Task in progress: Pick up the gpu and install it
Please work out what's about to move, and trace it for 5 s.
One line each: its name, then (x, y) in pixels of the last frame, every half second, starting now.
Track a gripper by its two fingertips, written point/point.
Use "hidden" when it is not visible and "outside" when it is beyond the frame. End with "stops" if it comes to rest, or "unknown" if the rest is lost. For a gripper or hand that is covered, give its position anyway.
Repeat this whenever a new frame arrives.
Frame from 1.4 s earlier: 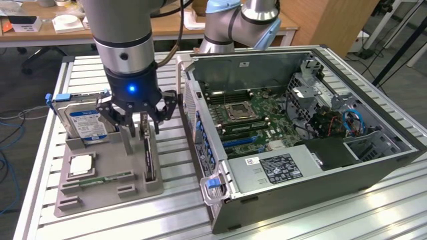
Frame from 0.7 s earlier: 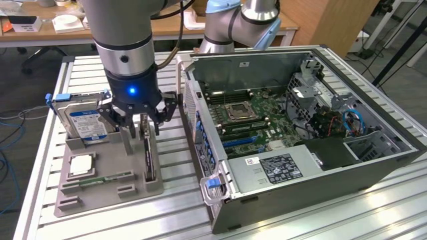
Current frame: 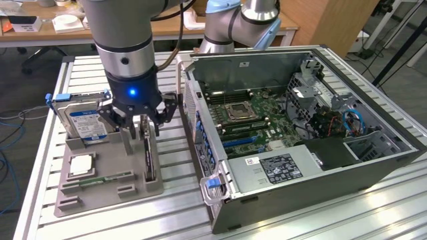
gripper: (157, 134)/(135, 137) (157, 135)/(136, 137) (157, 136)/(136, 139) (157, 138)/(136, 141) (157, 139)/(136, 142) (157, 140)/(137, 143) (157, 141)/(137, 144) (158, 142)/(137, 145) stops

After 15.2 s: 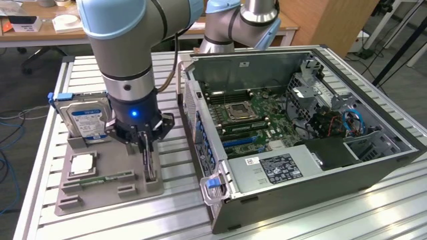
graphics card: (147, 145) (146, 144) (146, 143) (146, 142) (146, 141) (146, 140) (145, 139) (145, 138) stops
gripper: (151, 150)/(143, 151) (151, 149)/(143, 150) (150, 148)/(143, 149) (150, 147)/(142, 148) (150, 147)/(142, 148) (150, 146)/(142, 147) (150, 145)/(142, 146) (150, 144)/(142, 145) stops

